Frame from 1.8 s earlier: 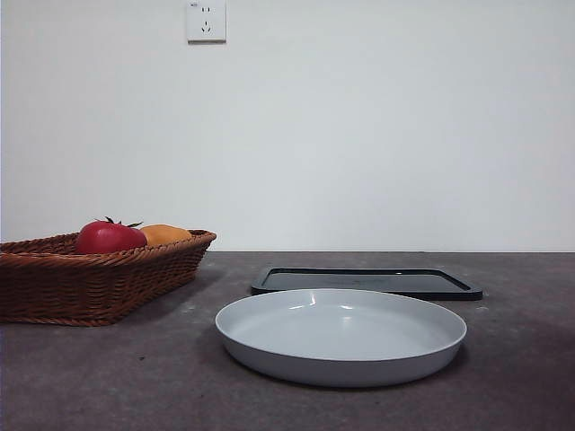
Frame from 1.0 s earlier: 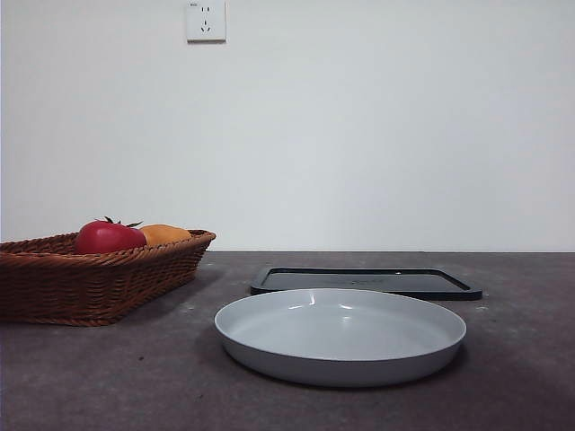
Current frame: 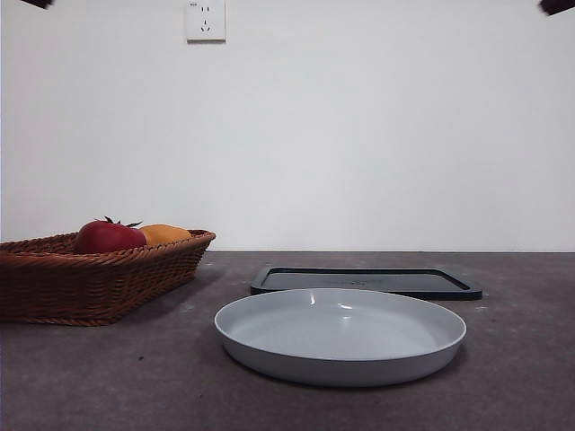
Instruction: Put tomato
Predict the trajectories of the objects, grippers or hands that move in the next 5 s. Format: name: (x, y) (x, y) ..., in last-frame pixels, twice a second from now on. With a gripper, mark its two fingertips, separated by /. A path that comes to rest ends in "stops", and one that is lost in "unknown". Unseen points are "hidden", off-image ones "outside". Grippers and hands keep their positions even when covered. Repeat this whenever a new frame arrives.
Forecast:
red tomato: (111, 253) (111, 253) (111, 253) (111, 253) (111, 253) (108, 253) (113, 221) (269, 200) (311, 277) (322, 291) (332, 301)
left gripper: (46, 7)/(51, 3) (81, 62)/(91, 53) (48, 91)/(124, 28) (41, 159)/(123, 127) (54, 215)/(136, 208) (74, 251)/(146, 246) (82, 222)/(154, 233) (233, 199)/(316, 217) (272, 269)/(362, 298) (283, 265)/(377, 279) (277, 215)/(369, 210)
right gripper: (541, 5)/(547, 13) (486, 49)/(495, 58) (455, 22)/(526, 82) stops

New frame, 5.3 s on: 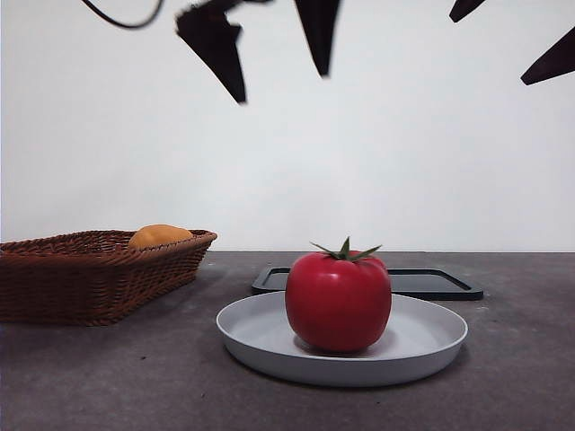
red tomato: (337, 301) (337, 301) (337, 301) (337, 301) (336, 301) (333, 292) (331, 244) (341, 235) (349, 256) stops
left gripper: (242, 101)/(323, 75) (71, 34)/(151, 2) (10, 102)/(78, 28) (12, 101)/(80, 24) (12, 101)/(80, 24) (12, 101)/(80, 24) (12, 101)/(80, 24) (14, 99)/(82, 23) stops
right gripper: (453, 19)/(525, 81) (454, 20)/(526, 83) (456, 22)/(528, 86) (349, 97)/(427, 156) (291, 266)/(385, 281) (279, 296)/(381, 295) (288, 246)/(370, 246) (309, 236)/(369, 243) (315, 232)/(376, 241) (316, 123)/(380, 136) (367, 60)/(440, 66)

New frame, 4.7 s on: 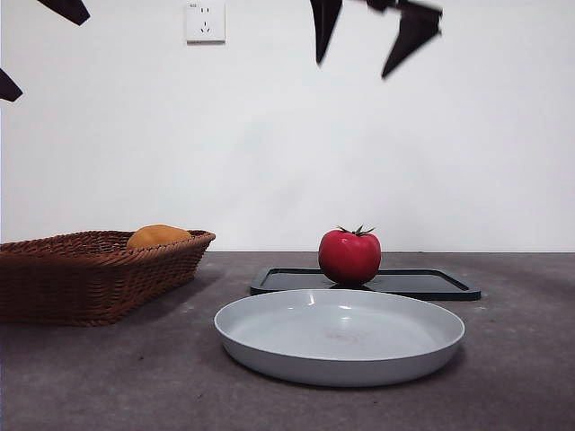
left gripper: (17, 96)/(84, 20) (17, 96)/(84, 20) (17, 96)/(84, 20) (17, 96)/(84, 20) (27, 84)/(71, 35) (41, 68)/(52, 57) outside outside outside outside outside
right gripper: (319, 64)/(384, 77) (384, 58)/(459, 62) outside outside outside outside outside outside outside outside outside

